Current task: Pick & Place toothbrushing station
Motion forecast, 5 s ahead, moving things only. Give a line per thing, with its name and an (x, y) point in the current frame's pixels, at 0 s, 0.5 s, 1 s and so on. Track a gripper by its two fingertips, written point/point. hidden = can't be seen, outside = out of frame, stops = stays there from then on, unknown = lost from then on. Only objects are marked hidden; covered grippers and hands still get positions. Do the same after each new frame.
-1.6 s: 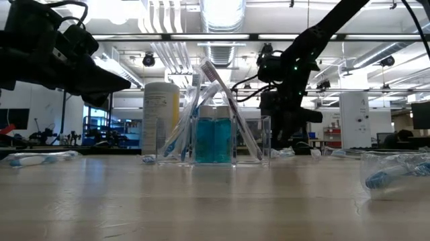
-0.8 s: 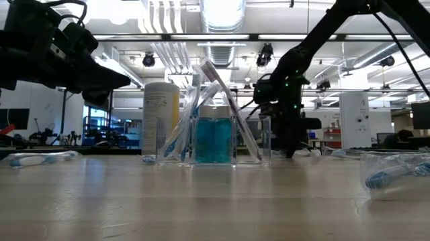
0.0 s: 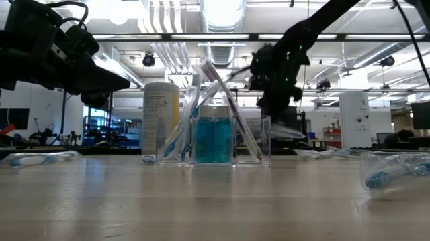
wrapped blue toothbrush: (277, 130) (254, 97) (238, 65) (247, 33) (250, 41) (247, 72) (247, 85) (247, 98) (247, 112) (245, 112) (243, 112)
robot's right gripper: (263, 130)/(262, 130) (240, 99)/(240, 99) (232, 58)/(232, 58) (240, 26)/(240, 27) (245, 36)/(245, 37) (243, 65)/(243, 65) (241, 82)/(241, 82) (241, 96)/(241, 96) (242, 106)/(242, 107) (242, 95)/(243, 99) (275, 55)/(272, 63)

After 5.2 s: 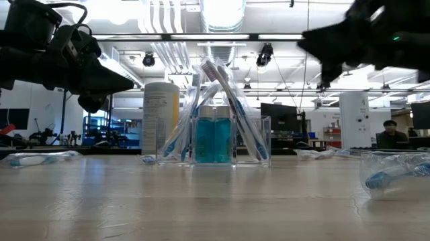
wrapped blue toothbrush: (42, 159) (42, 159) (42, 159) (42, 159) (42, 159) (42, 159) (42, 159) (49, 159) (58, 159) (77, 143) (103, 117)
robot's left gripper: (132, 84)/(132, 82) (136, 56)/(136, 55) (102, 49)/(102, 49) (62, 114)/(64, 115) (31, 135)/(46, 143) (40, 141)/(54, 151) (32, 161)/(45, 171) (52, 160)/(57, 165) (61, 161)/(62, 162) (80, 152)/(80, 152) (92, 139)/(93, 139)
robot's right gripper: (301, 36)/(297, 44) (328, 24)/(327, 24) (328, 25)/(328, 25) (323, 24)/(323, 24) (319, 37)/(319, 37) (316, 34)/(316, 34) stops

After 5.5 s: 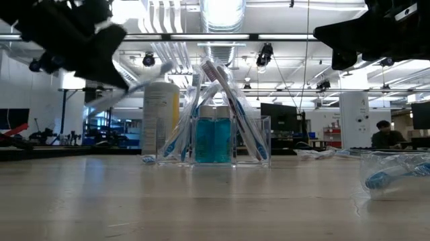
wrapped blue toothbrush: (129, 90) (149, 36) (167, 16) (188, 1) (191, 0) (172, 2) (164, 2) (161, 4) (160, 7) (176, 2) (182, 0)
robot's left gripper: (126, 88)/(126, 88) (142, 26)/(142, 26) (163, 15)/(163, 15) outside outside outside outside outside outside outside outside
robot's right gripper: (314, 33)/(314, 33) (314, 33)/(314, 33) (317, 21)/(317, 21) (315, 20)/(314, 20) (314, 24)/(314, 24) (314, 24)/(314, 25) (313, 27)/(313, 27) (315, 26)/(314, 27) outside outside outside

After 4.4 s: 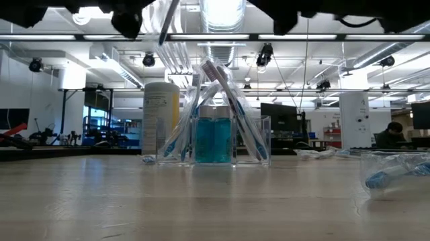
wrapped blue toothbrush: (175, 2) (181, 1) (189, 0) (194, 0) (193, 0) (220, 11) (239, 32) (251, 61) (259, 91) (264, 96) (265, 101)
robot's left gripper: outside outside outside outside outside outside outside outside outside (125, 5)/(125, 4) (147, 25)/(147, 25)
robot's right gripper: outside outside outside outside outside outside outside (242, 38)/(242, 38) (254, 55)/(254, 55) (265, 68)/(265, 68) (268, 76)/(268, 76)

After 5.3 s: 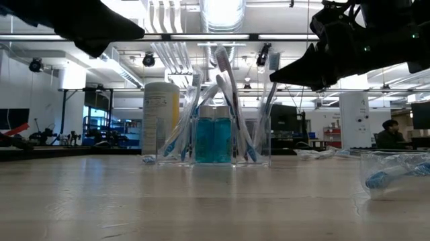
wrapped blue toothbrush: (155, 159) (155, 159) (155, 159) (155, 159) (155, 159) (155, 159) (157, 159) (161, 158) (155, 153) (151, 119) (148, 84)
robot's left gripper: (142, 32)/(142, 32) (133, 34)/(133, 34) (137, 25)/(137, 24) (140, 97)/(140, 96) (137, 112)/(140, 111) (140, 142)/(145, 146) (152, 154)/(157, 160) (151, 156)/(156, 162) (132, 168)/(132, 169) (127, 108)/(128, 108) (128, 45)/(128, 45)
robot's right gripper: (270, 79)/(270, 79) (270, 81)/(270, 81) (270, 81)/(270, 81) (268, 78)/(268, 79) (265, 70)/(266, 76) (262, 55)/(263, 63) (261, 54)/(263, 62) (261, 54)/(263, 62) (262, 53)/(262, 60) (263, 52)/(263, 59) (255, 32)/(256, 40)

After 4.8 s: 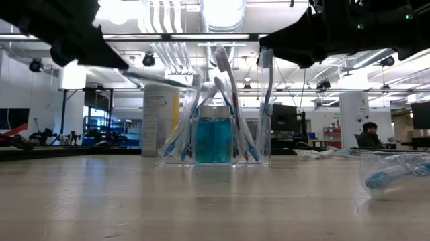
wrapped blue toothbrush: (156, 79) (136, 90) (109, 114) (55, 152) (44, 161) (44, 161) (44, 161) (44, 161) (45, 162) (45, 159) (52, 134)
robot's left gripper: (127, 66)/(127, 66) (127, 30)/(127, 30) (106, 58)/(106, 58) outside outside (30, 100)/(27, 96) (63, 129)/(66, 129) (59, 165)/(60, 166) (54, 192)/(55, 199) (71, 170)/(71, 170) (75, 140)/(75, 140)
robot's right gripper: (260, 43)/(260, 50) outside/(248, 14) (251, 19)/(248, 31) (252, 27)/(249, 37) (254, 20)/(249, 32) outside outside outside outside stops

